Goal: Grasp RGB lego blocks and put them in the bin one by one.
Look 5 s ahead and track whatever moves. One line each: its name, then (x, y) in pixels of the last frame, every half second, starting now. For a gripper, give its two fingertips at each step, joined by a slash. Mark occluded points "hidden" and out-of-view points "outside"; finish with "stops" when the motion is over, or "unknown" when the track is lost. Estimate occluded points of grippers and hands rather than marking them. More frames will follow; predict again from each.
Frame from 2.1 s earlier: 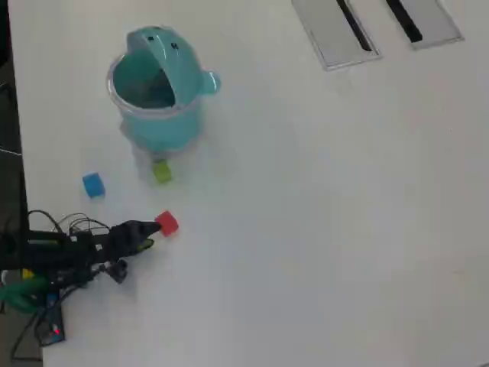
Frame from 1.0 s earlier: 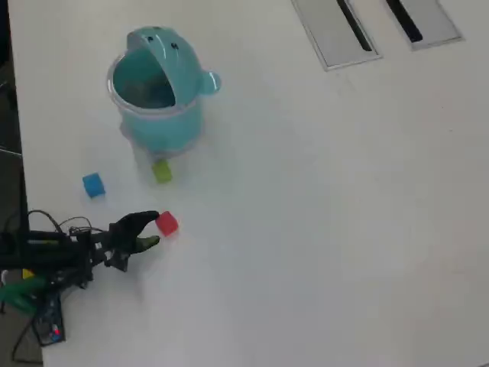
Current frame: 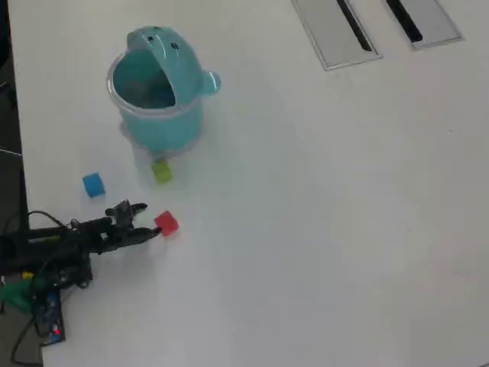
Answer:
red block: (167, 223) (167, 223) (167, 222) (167, 220) (163, 209) (150, 179) (136, 141) (132, 108) (128, 81) hidden hidden
gripper: (151, 207)/(159, 223) (155, 207)/(163, 221) (161, 215)/(169, 229) (168, 217)/(175, 228) (164, 197)/(170, 207) (155, 176)/(162, 186) (129, 128)/(140, 136) (126, 87)/(139, 93) (125, 72)/(137, 75) (117, 73)/(134, 75) (115, 80)/(131, 82)

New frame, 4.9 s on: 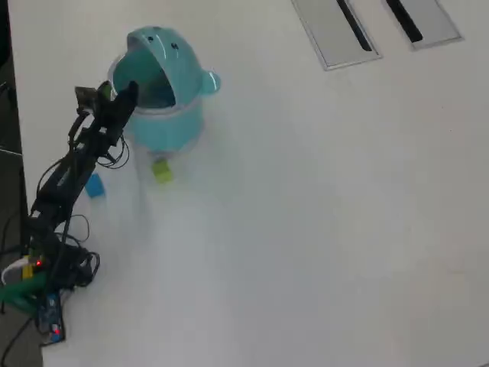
green block: (162, 171) (162, 171) (162, 171) (162, 171) (162, 171) (162, 171) (162, 171) (163, 171) (165, 169) (160, 164) (152, 157)
gripper: (113, 79)/(130, 80) (129, 104)/(145, 108) (137, 126)/(152, 130) (134, 139)/(149, 144) (140, 152)/(155, 155) (148, 159)/(163, 163) (156, 163)/(170, 168) (159, 166)/(172, 170) (162, 165)/(171, 168) (157, 159)/(166, 163) (150, 150)/(160, 153)

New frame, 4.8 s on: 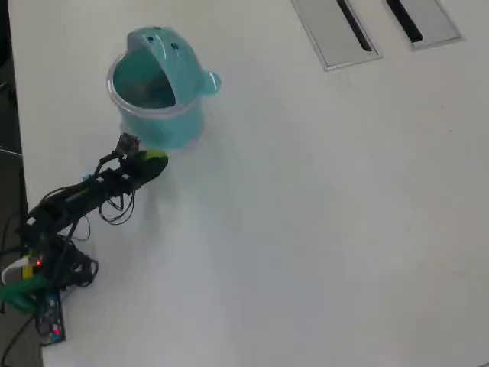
green block: (156, 158) (146, 156) (117, 98) (117, 61) (124, 61) hidden hidden hidden hidden hidden hidden
gripper: (153, 151)/(163, 154) (143, 147)/(153, 151) (113, 88)/(125, 91) (112, 53)/(125, 54) (122, 55)/(134, 56) (119, 54)/(132, 54) (111, 69)/(127, 69) (97, 104)/(114, 104) (90, 137)/(106, 134) (88, 166)/(104, 162) (85, 183)/(101, 178)

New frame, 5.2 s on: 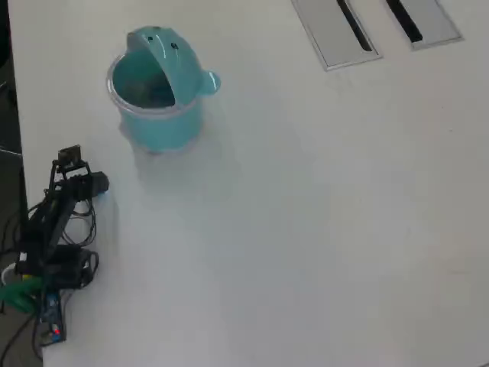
blue block: (93, 185) (94, 184) (95, 183) (96, 183) (94, 171) (99, 149) (94, 123) (100, 90) (116, 76) (144, 99) (151, 105)
gripper: (85, 187)/(101, 182) (86, 191)/(102, 186) (88, 191)/(104, 186) (92, 185)/(104, 182) (90, 178)/(102, 176) (93, 153)/(105, 152) (90, 118)/(102, 117) (91, 79)/(103, 79) (114, 65)/(126, 65) (115, 63)/(129, 63) (113, 76)/(127, 76)

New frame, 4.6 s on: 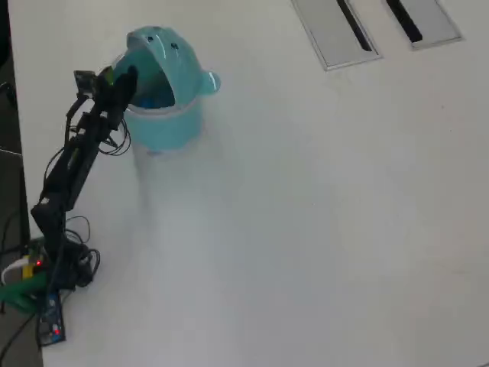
gripper: (115, 64)/(129, 64) (113, 79)/(127, 80) (110, 94)/(128, 100) (106, 108)/(125, 119) (127, 124)/(143, 140) (154, 153)/(164, 167) (163, 184)/(168, 193) (163, 205)/(164, 214) (162, 216)/(163, 225) (165, 226)/(161, 235) (164, 236)/(156, 245)

